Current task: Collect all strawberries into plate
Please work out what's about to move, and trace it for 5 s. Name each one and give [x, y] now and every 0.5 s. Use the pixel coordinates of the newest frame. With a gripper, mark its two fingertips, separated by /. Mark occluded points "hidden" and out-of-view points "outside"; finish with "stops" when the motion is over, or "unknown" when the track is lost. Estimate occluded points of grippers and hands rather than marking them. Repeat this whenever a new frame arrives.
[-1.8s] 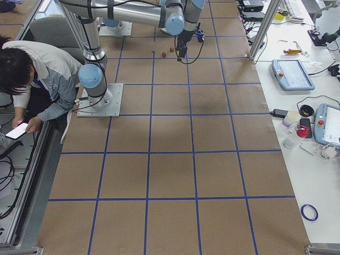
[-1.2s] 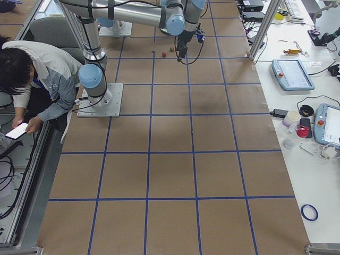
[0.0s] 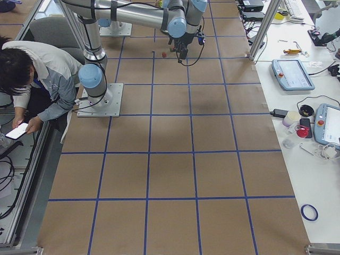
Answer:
robot's left gripper: [169, 44]/[173, 51] [169, 48]/[171, 51] [174, 43]/[175, 46] [178, 29]/[178, 32] [175, 24]/[174, 26] [175, 20]/[173, 26] [179, 21]/[178, 28] [174, 32]/[177, 39] [166, 42]/[171, 49] [163, 47]/[167, 55] [161, 50]/[165, 57]

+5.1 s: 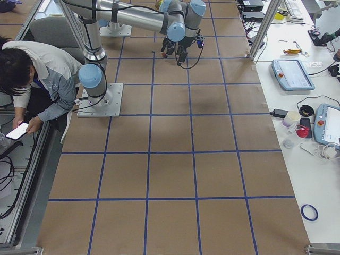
red strawberry: [164, 55] hidden hidden hidden hidden hidden hidden hidden hidden hidden [167, 30]
robot's left gripper: [162, 51]/[165, 57] [162, 54]/[163, 56] [169, 47]/[170, 49] [176, 27]/[176, 30] [178, 18]/[178, 21] [183, 13]/[181, 19] [196, 3]/[195, 9] outside/[196, 5] outside/[197, 5] [193, 2]/[191, 8] outside/[187, 3]
robot's right gripper: [178, 55]/[178, 65] [178, 56]/[179, 66] [178, 56]/[179, 66] [179, 56]/[180, 65] [179, 56]/[180, 65] [179, 55]/[180, 65] [178, 54]/[179, 64] [177, 53]/[178, 63] [177, 52]/[178, 62] [176, 52]/[178, 61] [177, 43]/[178, 52]

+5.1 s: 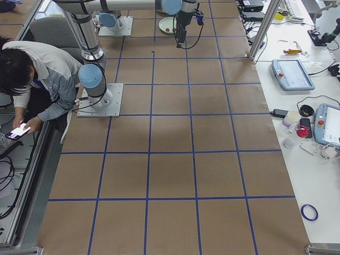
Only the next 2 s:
robot's left gripper: outside/[184, 1] outside/[180, 0] outside/[177, 4] outside/[175, 3] outside/[175, 3]

